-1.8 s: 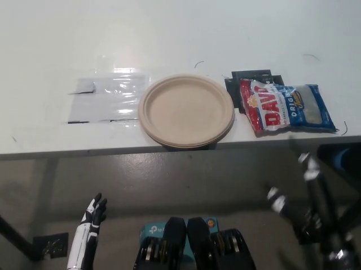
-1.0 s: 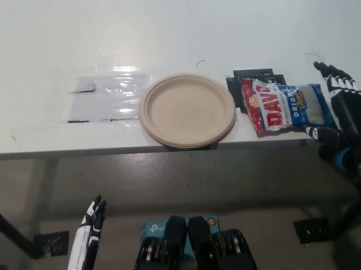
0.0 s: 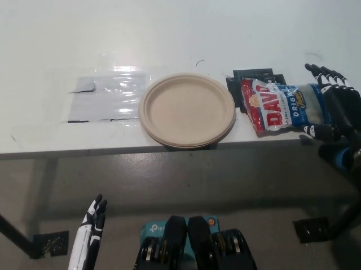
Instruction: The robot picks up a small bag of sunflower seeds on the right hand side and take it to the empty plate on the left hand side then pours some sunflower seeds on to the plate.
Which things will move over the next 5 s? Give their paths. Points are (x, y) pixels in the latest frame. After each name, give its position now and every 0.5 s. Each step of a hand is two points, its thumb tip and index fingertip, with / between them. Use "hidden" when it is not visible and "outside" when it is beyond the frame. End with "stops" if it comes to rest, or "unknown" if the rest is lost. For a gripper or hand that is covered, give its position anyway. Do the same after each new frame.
red, white and blue sunflower seed bag: (287, 107) (287, 107) (287, 107) (287, 107) (287, 107) (279, 93) (276, 86) (268, 90) (254, 93) (238, 94) (230, 93)
left robot hand: (103, 214)/(100, 195) (103, 213)/(101, 194) (103, 213)/(101, 194) (102, 213)/(100, 193) (102, 213)/(100, 193) (102, 212)/(100, 192) (102, 206)/(99, 187) (101, 205)/(98, 185) stops
right robot hand: (292, 129)/(305, 65) (289, 129)/(300, 69) (290, 129)/(298, 73) (294, 129)/(300, 75) (293, 128)/(299, 78) (283, 113)/(288, 85) (282, 100)/(287, 80) (275, 100)/(280, 84) (263, 101)/(268, 87) (245, 102)/(250, 88) (236, 101)/(235, 87)

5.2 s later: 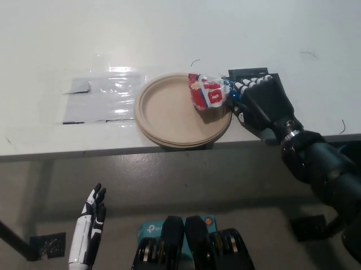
red, white and blue sunflower seed bag: (227, 92) (222, 92) (217, 93) (211, 91) (206, 82) (221, 92) (239, 92) (259, 83) (275, 76) (269, 92) (269, 93)
left robot hand: (102, 204)/(100, 183) (105, 205)/(101, 180) (106, 204)/(102, 179) (107, 204)/(102, 179) (107, 204)/(103, 179) (107, 205)/(103, 179) (107, 205)/(103, 180) (107, 206)/(102, 182) (106, 209)/(100, 183) (107, 209)/(101, 184) (108, 211)/(102, 186)
right robot hand: (232, 101)/(229, 86) (232, 102)/(227, 84) (230, 101)/(221, 86) (227, 96)/(214, 83) (223, 88)/(211, 74) (232, 100)/(225, 83) (245, 101)/(239, 82) (262, 92)/(254, 70) (276, 80)/(270, 64) (264, 107)/(259, 69) (250, 120)/(251, 82)

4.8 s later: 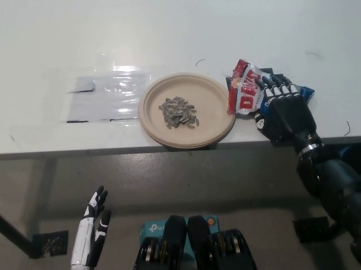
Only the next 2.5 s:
right robot hand: (257, 112)/(256, 80) (240, 133)/(243, 86) (230, 145)/(237, 82) (238, 171)/(255, 98) (246, 229)/(272, 169) (247, 240)/(272, 185)

